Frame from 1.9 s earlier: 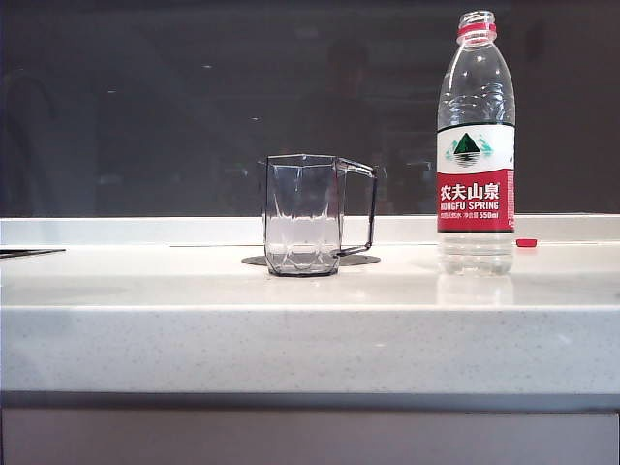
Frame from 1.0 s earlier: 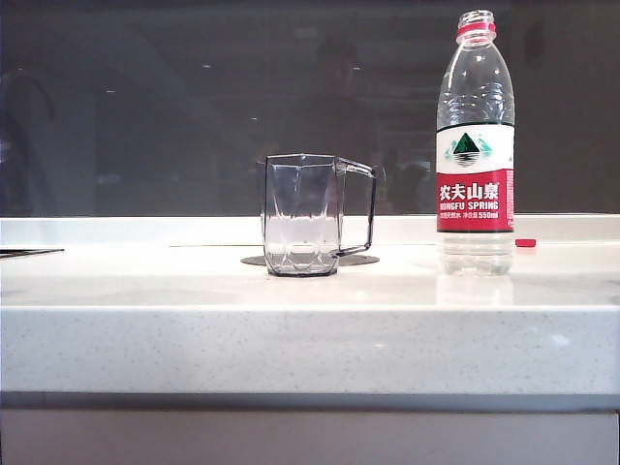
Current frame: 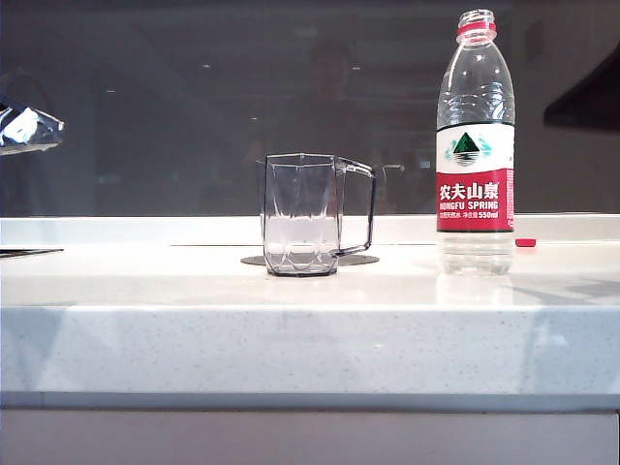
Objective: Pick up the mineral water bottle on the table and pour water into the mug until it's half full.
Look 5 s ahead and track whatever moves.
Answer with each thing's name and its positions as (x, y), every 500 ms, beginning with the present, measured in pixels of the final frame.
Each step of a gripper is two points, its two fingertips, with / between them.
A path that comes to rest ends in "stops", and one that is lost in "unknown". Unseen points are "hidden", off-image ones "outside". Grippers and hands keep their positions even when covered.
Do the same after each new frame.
clear water bottle with red label: (476, 145) (476, 145) (476, 145) (475, 146) (475, 146) (470, 141) (465, 128) (442, 134) (440, 142) (438, 146) (439, 141)
robot's left gripper: (33, 120)/(33, 120) (33, 120)/(33, 120) (33, 121)/(33, 121) (33, 120)/(33, 120) (33, 120)/(33, 120) (33, 120)/(33, 120) (8, 136)/(8, 136) (1, 138)/(1, 138) stops
robot's right gripper: (559, 104)/outside (513, 161)/(601, 170) (445, 190)/(525, 196) (434, 182)/(511, 189) (421, 187)/(495, 193) (439, 189)/(479, 192) (452, 177)/(489, 158) (446, 177)/(468, 143) (450, 177)/(463, 138) (453, 177)/(460, 137) (456, 171)/(459, 130)

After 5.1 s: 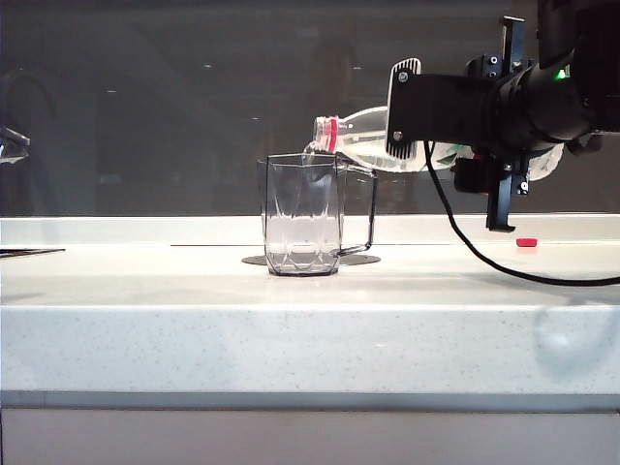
clear water bottle with red label: (440, 139) (438, 127) (438, 124) (440, 121) (442, 118) (443, 119) (442, 116) (449, 107) (470, 107) (464, 149) (467, 150)
robot's right gripper: (456, 167)/(460, 126) (456, 154)/(458, 113) (455, 144)/(456, 102) (460, 144)/(460, 102) (460, 138)/(461, 96) (462, 138)/(462, 96) (462, 137)/(462, 95) (461, 140)/(474, 100) (458, 149)/(497, 136) (436, 189)/(475, 190) (430, 192)/(482, 195)

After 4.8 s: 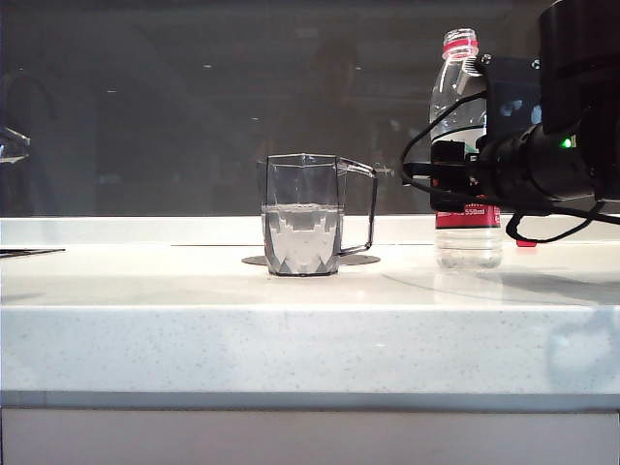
clear water bottle with red label: (465, 150) (471, 150) (477, 149) stops
robot's left gripper: (1, 138)/(1, 138) (1, 138)/(1, 138) outside outside outside stops
robot's right gripper: (435, 191)/(474, 193) (432, 211)/(508, 217) (464, 188)/(544, 205) (467, 145)/(542, 179) (496, 81)/(498, 82) (496, 84)/(497, 85) (494, 95)/(495, 96) outside outside outside outside

